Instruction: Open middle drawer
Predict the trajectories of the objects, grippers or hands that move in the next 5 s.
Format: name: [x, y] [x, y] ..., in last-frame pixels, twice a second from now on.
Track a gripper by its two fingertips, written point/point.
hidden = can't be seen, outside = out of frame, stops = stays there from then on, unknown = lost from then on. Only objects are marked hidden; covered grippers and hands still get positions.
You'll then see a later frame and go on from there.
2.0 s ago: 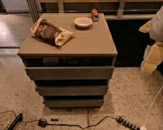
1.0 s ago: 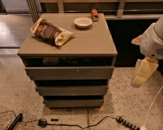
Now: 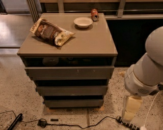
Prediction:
robot gripper: [120, 74]/[125, 121] [115, 87]/[126, 129] [111, 87]/[120, 128] [105, 86]/[112, 123] [102, 83]/[107, 117] [99, 91]/[104, 122] [96, 99]/[101, 128] [96, 98]/[100, 127] [96, 97]/[99, 125] [91, 94]/[94, 117] [90, 94]/[92, 116]

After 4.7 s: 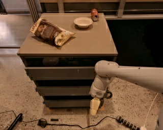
robot gripper: [90, 92]/[92, 115] [90, 94]/[92, 117] [89, 96]/[91, 119] [89, 98]/[90, 121] [89, 98]/[90, 120] [90, 98]/[91, 120] [90, 98]/[89, 120] [89, 98]/[88, 121] [87, 95]/[86, 117] [86, 92]/[84, 113] [86, 92]/[84, 113]

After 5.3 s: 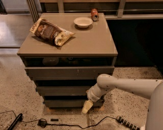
grey drawer: [72, 90] [72, 90] [72, 90] [72, 90] [72, 90] [72, 90] [72, 91] [72, 91] [72, 91] [72, 92] [72, 93]
robot gripper: [86, 91]/[83, 113] [83, 87]/[79, 108] [82, 85]/[77, 106] [82, 85]/[77, 106] [82, 84]/[76, 106] [81, 83]/[75, 105] [81, 86]/[75, 109] [81, 86]/[76, 110] [82, 87]/[76, 111] [83, 89]/[77, 114] [83, 91]/[78, 116]

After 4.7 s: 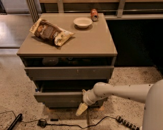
grey drawer: [72, 93] [72, 93] [72, 94] [72, 95] [72, 96] stops
robot gripper: [83, 90]/[77, 115] [84, 91]/[78, 117] [84, 93]/[79, 119] [85, 95]/[80, 122] [86, 96]/[81, 125] [86, 97]/[82, 126] [91, 109]/[88, 128] [96, 118]/[93, 129] [93, 113]/[90, 129] [91, 109]/[88, 129] [86, 105]/[85, 129]

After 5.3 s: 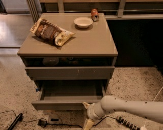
robot gripper: [83, 102]/[83, 129] [83, 101]/[83, 129] [85, 98]/[83, 128] [85, 95]/[83, 126] [84, 94]/[81, 123] [80, 93]/[78, 121] [78, 94]/[77, 122] [77, 98]/[77, 127] [77, 95]/[76, 124] [77, 94]/[76, 122] [77, 91]/[76, 118]

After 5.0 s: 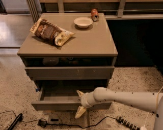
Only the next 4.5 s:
grey drawer: [72, 96] [72, 96] [72, 96] [72, 96] [72, 96] [71, 98] [71, 98] [71, 98] [71, 99] [71, 100]
robot gripper: [77, 91]/[76, 118] [77, 93]/[76, 120] [77, 94]/[77, 123] [77, 96]/[77, 125] [78, 98]/[78, 127] [78, 101]/[79, 129] [76, 101]/[78, 129] [73, 103]/[73, 120] [72, 105]/[72, 113] [71, 107]/[71, 115]

